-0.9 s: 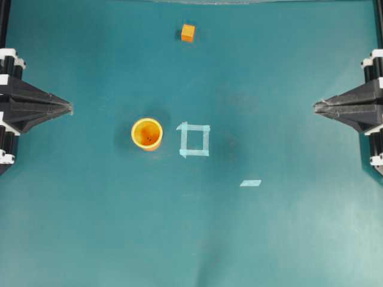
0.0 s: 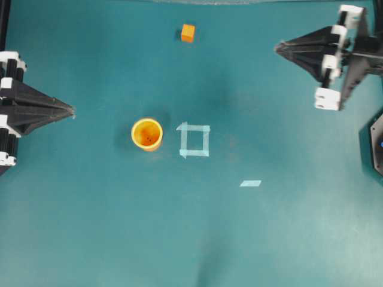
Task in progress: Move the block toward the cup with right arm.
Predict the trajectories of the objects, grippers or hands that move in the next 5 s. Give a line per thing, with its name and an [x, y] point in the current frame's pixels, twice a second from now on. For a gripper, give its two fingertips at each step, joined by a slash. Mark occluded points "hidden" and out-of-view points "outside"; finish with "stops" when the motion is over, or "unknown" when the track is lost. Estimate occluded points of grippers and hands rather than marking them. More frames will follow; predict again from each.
orange block: [188, 33] [188, 33] [188, 33] [188, 33] [188, 33] [188, 33] [188, 33] [185, 37] [173, 62] [161, 86] [149, 107]
right gripper: [275, 47]/[275, 50] [234, 39]/[227, 54] [200, 32]/[188, 55] [198, 26]/[187, 48] [195, 21]/[184, 42] [190, 21]/[181, 41] [189, 22]/[181, 40] [186, 28]/[179, 45] [173, 52]/[168, 70] [161, 77]/[156, 95] [148, 97]/[145, 117]

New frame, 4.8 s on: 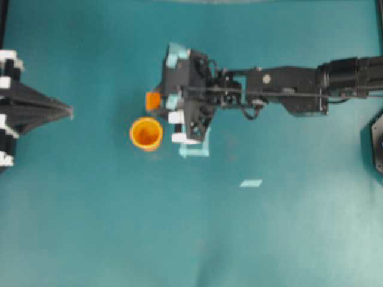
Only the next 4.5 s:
orange block: [153, 102] [142, 117] [134, 123] [138, 123] [140, 122] [141, 117] stops
right gripper: [153, 92]/[149, 111] [140, 106]/[138, 126] [131, 112]/[130, 132] [135, 112]/[134, 133] [137, 111]/[136, 131] [138, 106]/[136, 126] stops

